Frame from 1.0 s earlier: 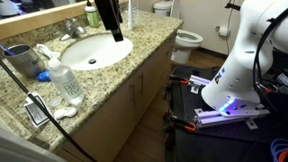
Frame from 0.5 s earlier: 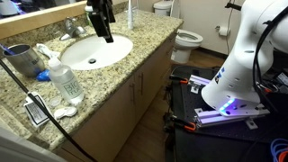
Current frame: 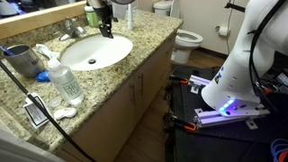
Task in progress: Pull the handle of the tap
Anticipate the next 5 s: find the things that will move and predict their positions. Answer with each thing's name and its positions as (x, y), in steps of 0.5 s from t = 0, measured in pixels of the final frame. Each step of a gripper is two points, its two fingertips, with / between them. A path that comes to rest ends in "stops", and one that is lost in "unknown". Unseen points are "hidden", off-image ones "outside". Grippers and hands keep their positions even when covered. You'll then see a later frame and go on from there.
black robot gripper: (106, 36)/(112, 38) (94, 35)/(100, 36) (87, 30)/(97, 29) (83, 28)/(99, 22) (72, 17)/(91, 14) (64, 14)/(84, 13) (65, 20)/(83, 19) (69, 24)/(83, 23) (71, 25)/(78, 24) (70, 23)/(76, 23) outside

